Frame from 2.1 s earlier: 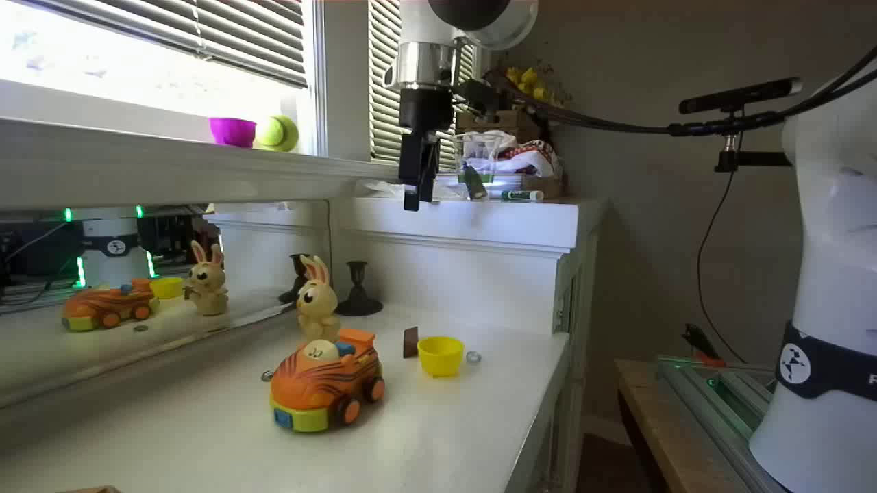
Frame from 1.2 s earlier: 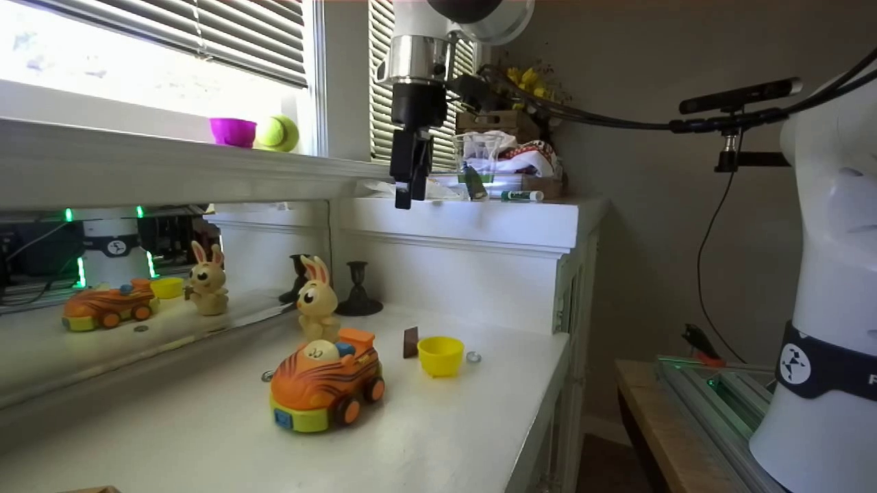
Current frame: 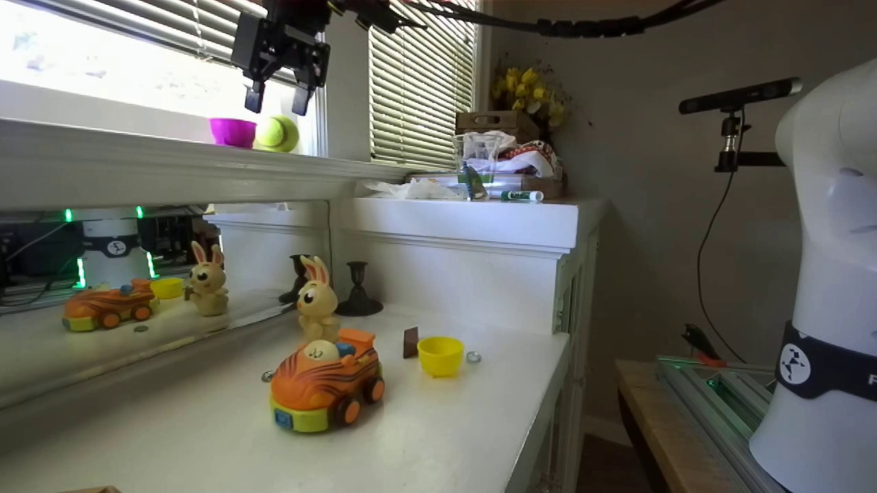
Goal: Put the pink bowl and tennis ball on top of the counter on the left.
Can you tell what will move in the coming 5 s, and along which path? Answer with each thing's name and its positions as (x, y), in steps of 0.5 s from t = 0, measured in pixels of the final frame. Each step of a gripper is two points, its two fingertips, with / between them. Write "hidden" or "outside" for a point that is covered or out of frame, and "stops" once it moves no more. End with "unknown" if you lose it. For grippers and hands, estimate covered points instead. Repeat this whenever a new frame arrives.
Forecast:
pink bowl: (233, 131) (233, 131) (233, 131) (233, 131) (233, 130) (246, 145) (262, 182) (252, 247) (235, 308) (226, 343) (217, 379)
green spiky ball: hidden hidden hidden hidden hidden hidden hidden hidden (240, 297) (231, 333) (222, 369)
gripper: (299, 114)/(256, 112) (278, 117)/(232, 115) (269, 126)/(222, 125) (259, 134)/(218, 133) (251, 133)/(216, 132) (267, 137)/(233, 137) (280, 179)/(254, 186) (272, 242)/(247, 256) (246, 304)/(218, 327) (237, 361)/(212, 393) (228, 382)/(204, 418)

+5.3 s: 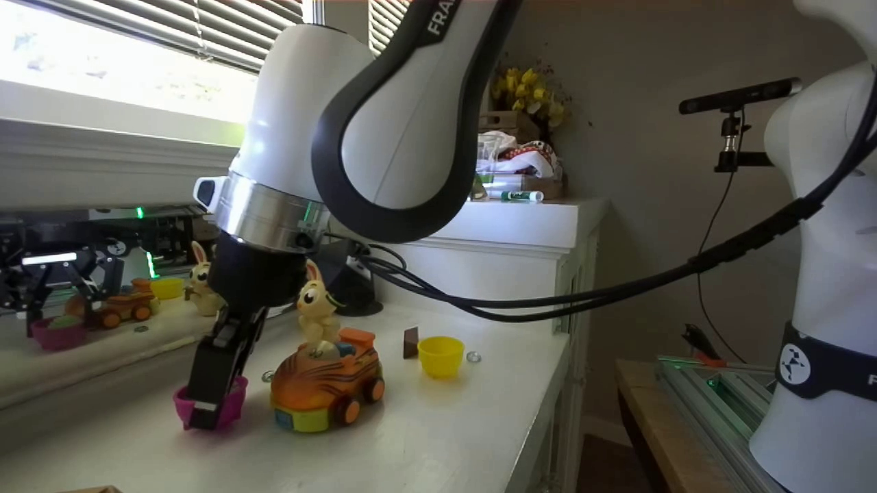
gripper: (226, 386)/(204, 423) (226, 383)/(203, 425) (214, 325)/(176, 371) (279, 215)/(234, 233) (318, 164)/(264, 169) (318, 118)/(261, 107) (321, 104)/(268, 91) (313, 120)/(264, 110) (305, 131)/(257, 121) (292, 139)/(259, 133) (285, 134)/(251, 128)

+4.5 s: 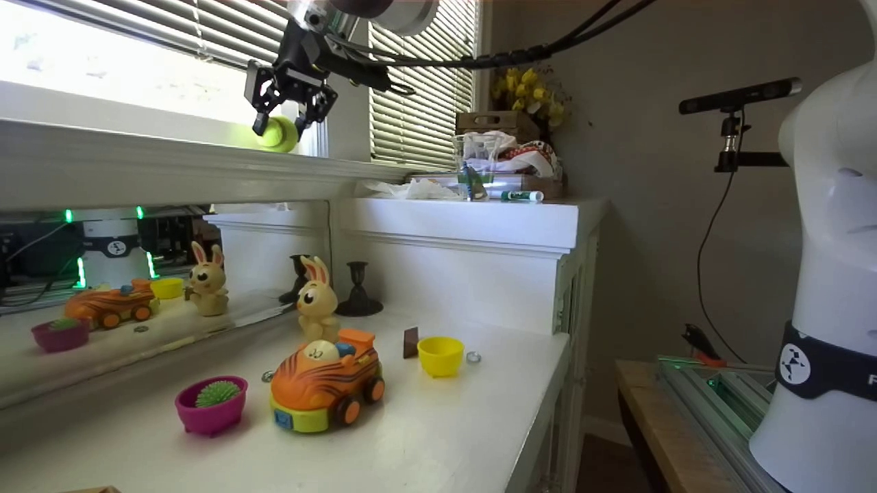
yellow tennis ball: (277, 134) (270, 130) (278, 161) (286, 193) (280, 242) (261, 283) (243, 307) (236, 324) (232, 339) (237, 344) (242, 347)
gripper: (293, 139)/(259, 133) (285, 134)/(250, 128) (298, 146)/(266, 143) (302, 190)/(274, 193) (296, 244)/(269, 255) (273, 278)/(244, 293) (253, 305)/(221, 323) (245, 321)/(213, 341) (249, 333)/(218, 354) stops

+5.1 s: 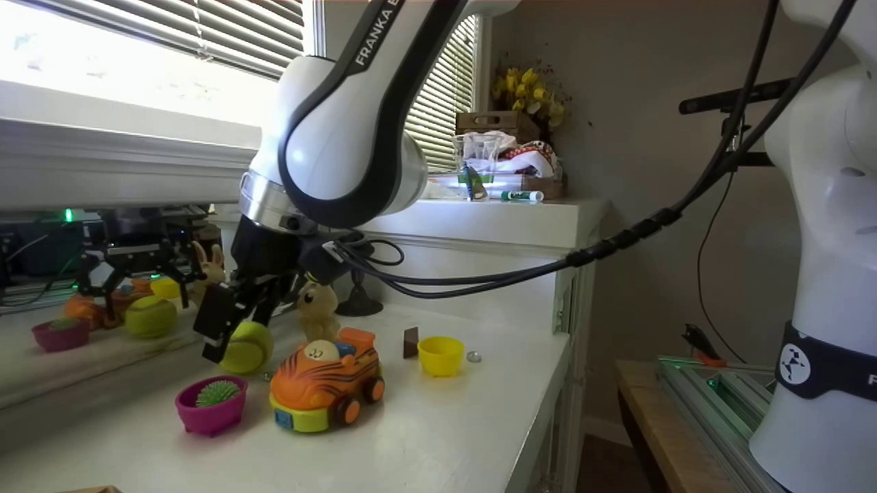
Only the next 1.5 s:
gripper: (257, 330)/(215, 358) (247, 297)/(199, 325) (279, 238)/(231, 262) (325, 171)/(274, 188)

